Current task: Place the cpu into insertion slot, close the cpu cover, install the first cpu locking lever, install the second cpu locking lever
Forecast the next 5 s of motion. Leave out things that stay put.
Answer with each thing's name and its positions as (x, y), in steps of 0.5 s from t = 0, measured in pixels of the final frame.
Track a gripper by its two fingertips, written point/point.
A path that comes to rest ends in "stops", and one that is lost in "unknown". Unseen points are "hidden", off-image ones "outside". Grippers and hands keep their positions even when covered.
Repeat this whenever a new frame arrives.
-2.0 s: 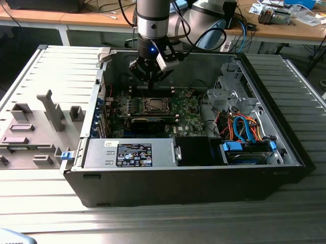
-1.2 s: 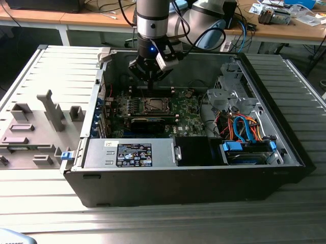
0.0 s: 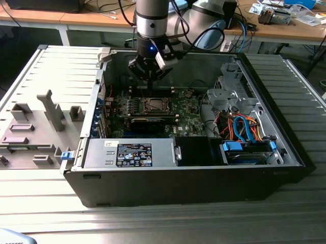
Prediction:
gripper: (150, 91)/(150, 91) (150, 91)/(149, 91) (147, 90)/(147, 90) (146, 90)/(146, 90) (144, 90)/(143, 90) (142, 90)/(142, 90) (142, 90)/(141, 90) (140, 90)/(140, 90) (138, 90)/(138, 90) (135, 90)/(135, 90) (135, 90)/(134, 90)

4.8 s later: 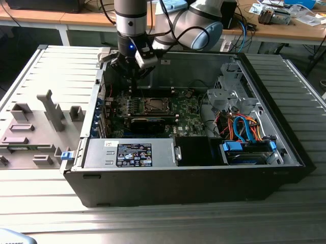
metal cpu locking lever: (142, 93) (142, 93) (142, 93) (142, 93) (143, 93) (144, 92) (150, 93) (153, 93) stops
gripper: (135, 90)/(135, 90) (134, 89)/(134, 89) (134, 88)/(134, 88) (136, 87)/(136, 87) (139, 87)/(138, 87) (142, 87)/(142, 87) (144, 87)/(144, 87) (147, 87)/(147, 87) stops

